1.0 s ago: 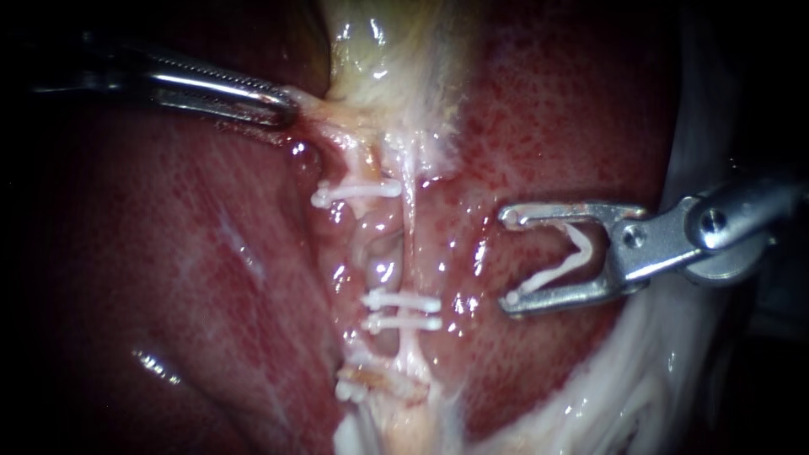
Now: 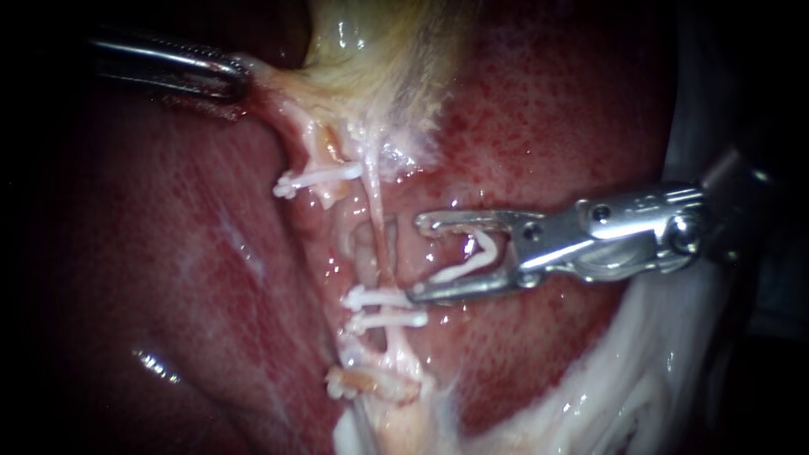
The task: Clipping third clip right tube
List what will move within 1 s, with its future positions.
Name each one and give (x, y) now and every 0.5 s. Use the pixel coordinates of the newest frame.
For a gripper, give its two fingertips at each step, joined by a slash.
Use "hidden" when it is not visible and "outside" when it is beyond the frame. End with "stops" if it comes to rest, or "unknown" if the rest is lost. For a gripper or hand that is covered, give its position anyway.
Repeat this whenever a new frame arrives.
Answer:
white surgical clip: (459, 254) (404, 246) (390, 239)
right gripper: (418, 221)/(411, 294) (356, 218)/(357, 282) (337, 216)/(340, 272)

